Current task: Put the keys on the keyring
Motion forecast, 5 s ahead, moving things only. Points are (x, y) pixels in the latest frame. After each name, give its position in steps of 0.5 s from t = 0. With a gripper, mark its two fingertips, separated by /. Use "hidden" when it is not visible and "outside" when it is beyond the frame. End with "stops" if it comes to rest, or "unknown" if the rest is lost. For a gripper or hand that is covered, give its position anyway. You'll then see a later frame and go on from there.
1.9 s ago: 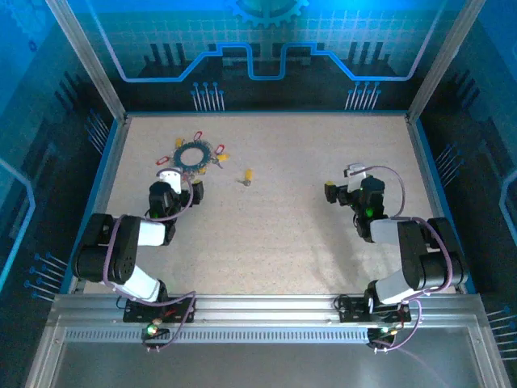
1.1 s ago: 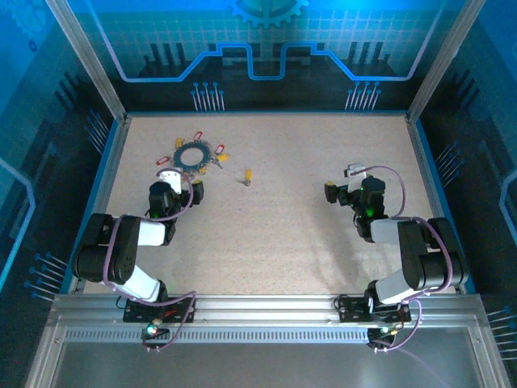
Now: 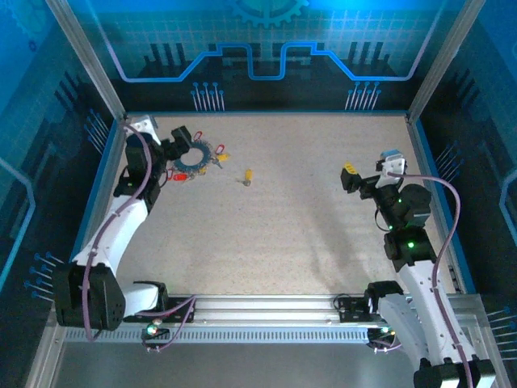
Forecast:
metal keyring disc with tagged keys: (192, 157) (192, 157) (210, 170) (227, 183) (241, 199) (241, 228) (241, 245) (240, 244) (240, 243) (239, 241) (239, 238)
key with yellow tag: (246, 178) (246, 178) hidden hidden hidden hidden (293, 233) (293, 233) (293, 233) hidden hidden
robot's left gripper: (155, 140)/(182, 130) (188, 137)/(210, 127) (197, 158)/(217, 147) (223, 171)/(246, 166) (264, 211)/(285, 212) (243, 246)/(265, 246) (220, 202)/(243, 199) (198, 173)/(224, 173) (186, 174)/(214, 174) stops
robot's right gripper: (349, 162)/(381, 155) (358, 175)/(386, 185) (348, 178)/(376, 184) (340, 177)/(366, 185) (338, 178)/(363, 189) (313, 198)/(328, 201) (289, 224)/(299, 223) (263, 259)/(265, 245) (256, 277)/(252, 264) (255, 259)/(253, 245) (259, 245)/(261, 231)

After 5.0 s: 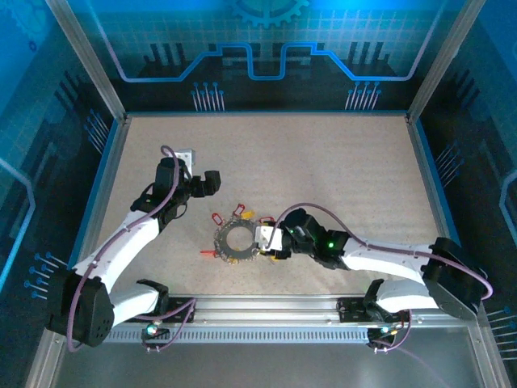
metal keyring disc with tagged keys: (239, 238) (239, 238) (238, 238) (239, 238) (242, 234) (258, 225) (263, 232) (264, 234) (262, 235) stops
robot's left gripper: (187, 176)/(214, 175) (183, 175)/(211, 174) (183, 175)/(211, 174) (183, 175)/(211, 174) (185, 174)/(213, 174) (229, 187)/(242, 204) (254, 212)/(256, 226) (255, 218)/(256, 231) (256, 218)/(257, 226) (256, 222)/(256, 223) (254, 220)/(255, 227)
robot's right gripper: (259, 244)/(261, 230) (259, 264)/(258, 255) (255, 258)/(255, 252) (255, 254)/(255, 252) (257, 251)/(257, 251) (274, 218)/(274, 217) (268, 218)/(268, 218) (266, 221)/(266, 220) (262, 221)/(262, 221) stops

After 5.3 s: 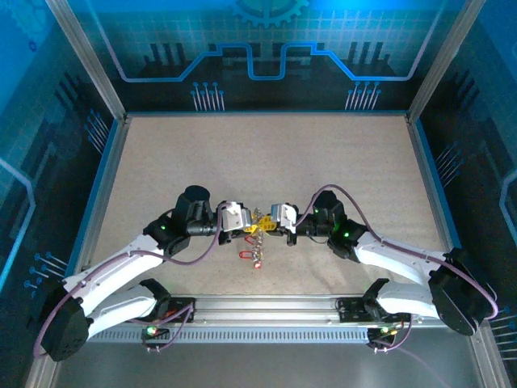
robot's left gripper: (255, 218)/(256, 226) (256, 224)/(256, 225) (252, 224)/(252, 225) (253, 229)/(253, 229) (257, 233)/(256, 234) (251, 227)/(251, 237) (254, 220)/(255, 230) (256, 220)/(257, 229) (251, 221)/(251, 234) (254, 221)/(254, 228) (256, 224)/(257, 228)

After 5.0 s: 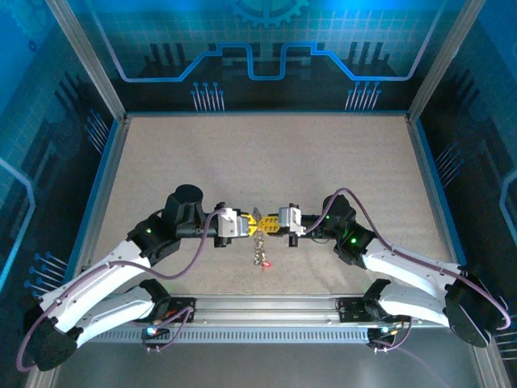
metal keyring disc with tagged keys: (258, 237) (261, 236) (260, 236) (259, 237) (261, 236) (264, 235) (265, 234) (265, 234) (264, 233) (263, 229) (261, 223)
robot's left gripper: (256, 224)/(256, 228) (258, 223)/(258, 224) (254, 221)/(254, 221) (256, 221)/(256, 222) (254, 221)/(254, 230) (260, 214)/(261, 223) (263, 217)/(263, 225) (264, 222)/(264, 227) (264, 222)/(264, 223) (256, 207)/(256, 207) (254, 204)/(254, 205)
robot's right gripper: (259, 224)/(259, 224) (261, 223)/(261, 221) (262, 225)/(263, 218) (260, 223)/(261, 218) (263, 221)/(263, 221) (266, 222)/(266, 222) (267, 222)/(267, 222) (266, 223)/(266, 223) (266, 224)/(268, 212) (276, 215)/(287, 197) (301, 224)/(315, 223)

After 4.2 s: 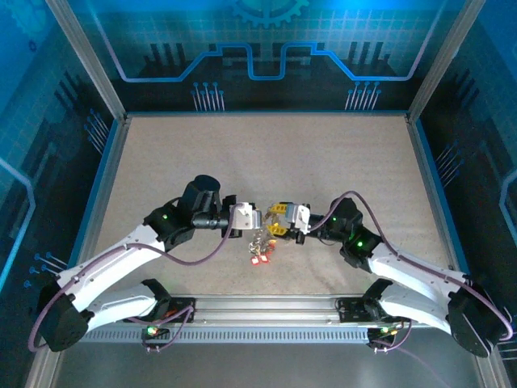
metal keyring disc with tagged keys: (264, 233) (262, 227) (260, 221) (259, 219) (259, 220) (260, 221) stops
key with yellow tag: (293, 233) (293, 233) (293, 233) (293, 233) (293, 232) (292, 231) (287, 226) (280, 221) (272, 218) stops
robot's left gripper: (261, 217)/(261, 218) (252, 205)/(253, 206) (256, 204)/(256, 204) (256, 203)/(256, 203) (257, 204)/(257, 204) (256, 205)/(257, 206) (257, 206)/(257, 207) (259, 208)/(259, 209) stops
robot's right gripper: (268, 225)/(270, 211) (291, 202)/(308, 196) (298, 227)/(309, 226) (298, 235)/(305, 236) (296, 233)/(303, 234) (297, 234)/(298, 234) (293, 223)/(293, 223) (278, 220)/(278, 219) (268, 214)/(269, 214) stops

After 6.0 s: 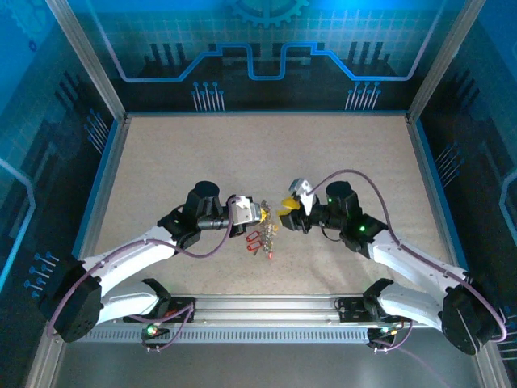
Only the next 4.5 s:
robot's right gripper: (277, 212)/(282, 203) (271, 217)/(273, 210) (269, 219)/(270, 216) (272, 220)/(272, 220) (274, 221)/(274, 221) (273, 222)/(273, 222) (271, 222)/(272, 215) (273, 220)/(274, 213) (271, 222)/(272, 216) (271, 220)/(271, 219)

